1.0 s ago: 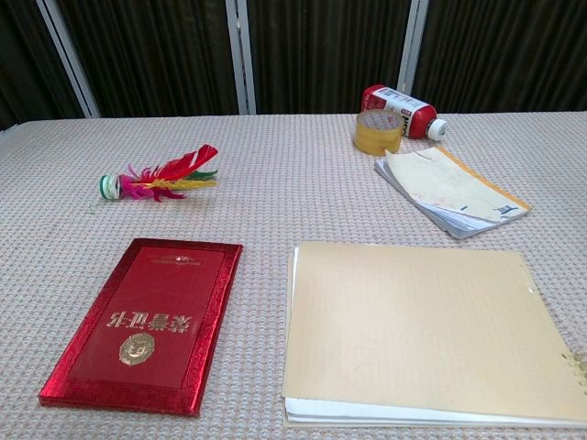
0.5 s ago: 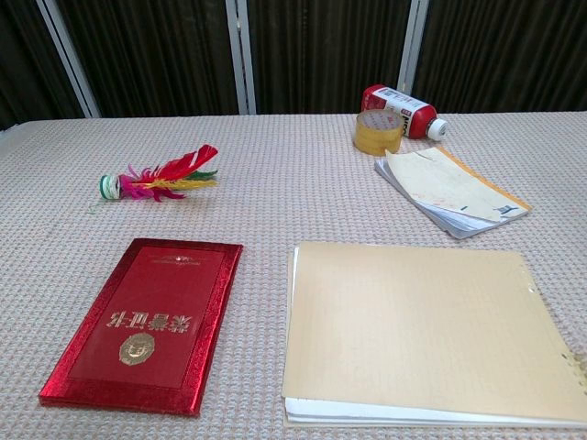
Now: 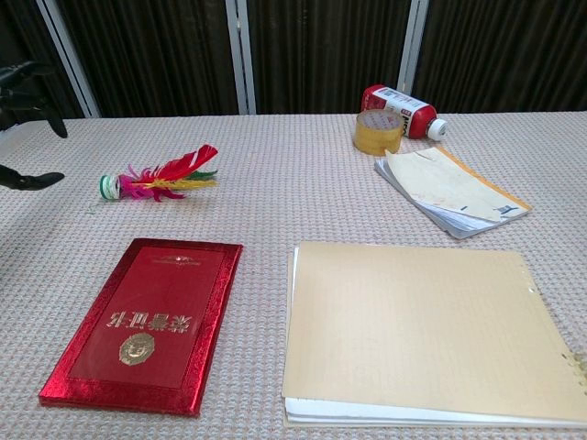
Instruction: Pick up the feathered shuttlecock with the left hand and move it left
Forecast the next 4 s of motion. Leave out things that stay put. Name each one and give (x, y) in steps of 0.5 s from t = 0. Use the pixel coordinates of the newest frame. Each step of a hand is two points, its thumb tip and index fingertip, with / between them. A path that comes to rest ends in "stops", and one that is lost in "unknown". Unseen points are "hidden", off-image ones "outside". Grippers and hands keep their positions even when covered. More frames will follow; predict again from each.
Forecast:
colorful feathered shuttlecock: (161, 179) (161, 179) (161, 179) (162, 178) (155, 165) (108, 169) (61, 200) (64, 206) (60, 203)
left robot hand: (63, 176)/(65, 137) (128, 196)/(132, 166) (180, 197)/(183, 173) (192, 194)/(194, 175) (175, 162)/(175, 147) (99, 137)/(94, 107) (52, 142)/(44, 72) (69, 148)/(72, 47) outside

